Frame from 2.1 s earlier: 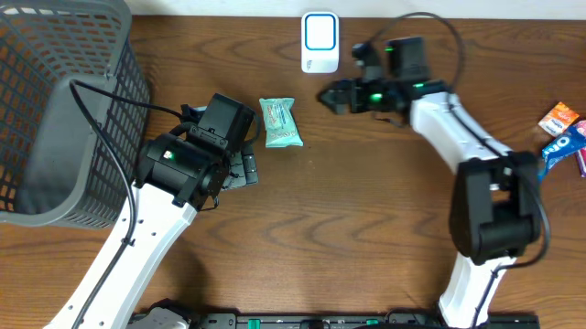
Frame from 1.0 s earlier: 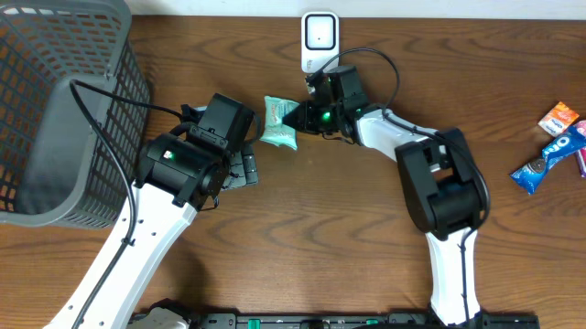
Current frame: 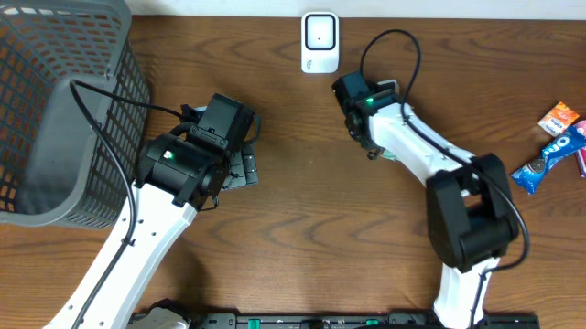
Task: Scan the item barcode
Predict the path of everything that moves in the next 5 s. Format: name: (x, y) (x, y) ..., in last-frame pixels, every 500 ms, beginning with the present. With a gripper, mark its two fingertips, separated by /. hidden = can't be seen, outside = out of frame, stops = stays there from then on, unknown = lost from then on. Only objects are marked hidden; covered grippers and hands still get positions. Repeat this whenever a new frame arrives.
mint green wipes packet: (383, 135) (364, 132) (365, 132) (366, 132) (367, 132) (374, 130) (356, 123) (341, 128) (347, 136) (353, 143) (353, 143)
right gripper: (368, 126)/(372, 131) (341, 126)/(344, 131) (343, 126)/(346, 131) (345, 126)/(349, 131) (350, 127)/(353, 131) (359, 125)/(363, 129) (347, 116)/(349, 120) (337, 119)/(339, 123) (350, 124)/(352, 127) (365, 127)/(367, 131) (357, 119)/(360, 123)

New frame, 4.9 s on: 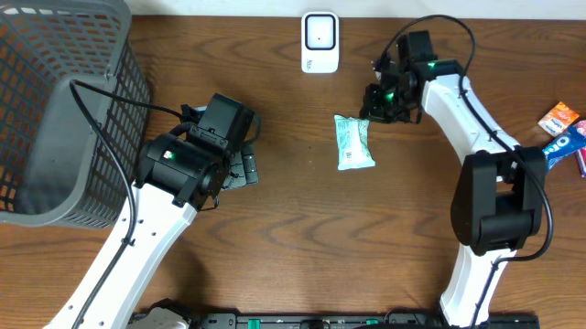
mint green wipes packet: (353, 143) (355, 145) (363, 150) (363, 150) (363, 150) (353, 151) (356, 150) (378, 148) (378, 148) (378, 147) (385, 145)
right gripper: (360, 113)/(363, 118) (354, 132)/(357, 136) (367, 126)/(370, 130) (375, 125)/(378, 129) (361, 137)/(363, 141) (350, 143)/(352, 146) (357, 142)/(359, 146) (379, 135)/(382, 139) (376, 134)/(379, 139) (373, 129)/(375, 133) (377, 132)/(380, 136)

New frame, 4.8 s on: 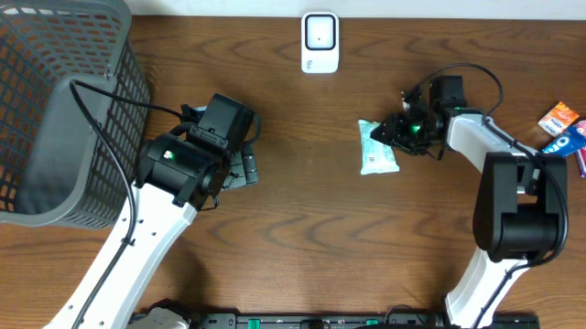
mint green wipes packet: (377, 147) (396, 142) hidden (412, 146) (413, 147) (413, 148) (415, 147) (388, 136) (352, 131) (352, 138) (359, 139)
right gripper: (370, 133)/(372, 137) (388, 131)/(391, 135) (393, 129)/(396, 133) (364, 127)/(368, 131) (367, 132)/(371, 136) (385, 136)/(389, 141) (396, 136)/(400, 141) (375, 125)/(378, 129) (345, 118)/(348, 122) (363, 122)/(364, 127) (378, 117)/(381, 122)

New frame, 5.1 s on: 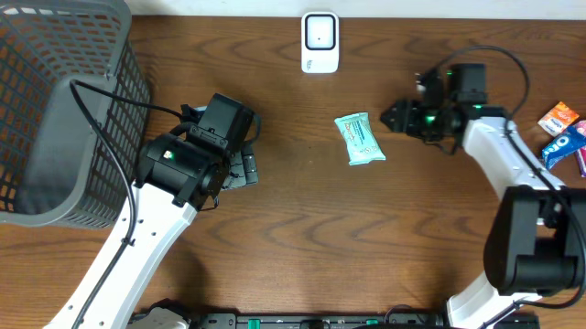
mint green wipes packet: (360, 139) (360, 139) (335, 126) (328, 123) (326, 123) (326, 122) (325, 116) (328, 88) (330, 21) (320, 13) (366, 22)
right gripper: (379, 116)/(382, 121) (352, 127)/(354, 132) (346, 105)/(349, 109) (337, 107)/(340, 111) (326, 115)/(329, 120) (327, 116)/(330, 121) (324, 111)/(327, 114) (329, 81)/(331, 85) (332, 19)/(335, 24) (318, 20)/(321, 24) (362, 29)/(365, 34)

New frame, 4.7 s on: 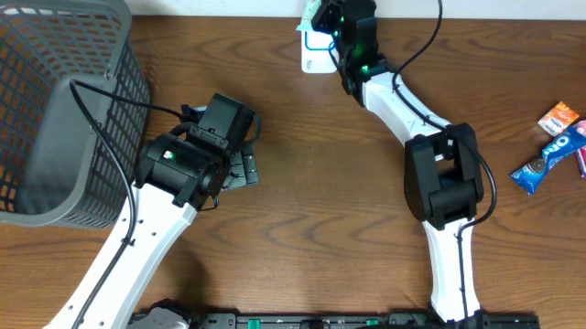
mint green wipes packet: (317, 9) (399, 31) (482, 53) (520, 93) (526, 123) stops
right gripper: (312, 20)/(315, 25) (395, 35)/(399, 40) (479, 51)/(482, 55) (521, 79)/(524, 83) (527, 96)/(533, 102) (494, 119)/(496, 135) (461, 157)/(460, 180) (441, 191)/(441, 214) (441, 191)/(441, 215) (441, 191)/(441, 216) (445, 201)/(457, 230)

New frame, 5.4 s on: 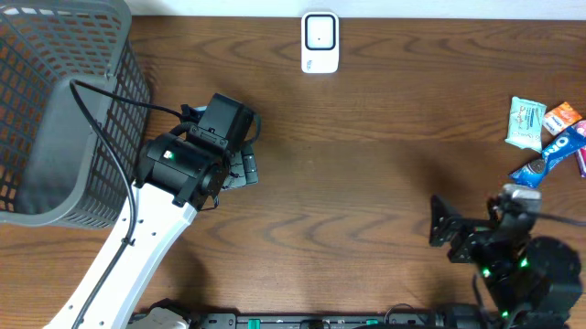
right gripper: (434, 196)/(494, 199) (424, 189)/(483, 178) (421, 188)/(480, 180) (419, 187)/(476, 181) stops

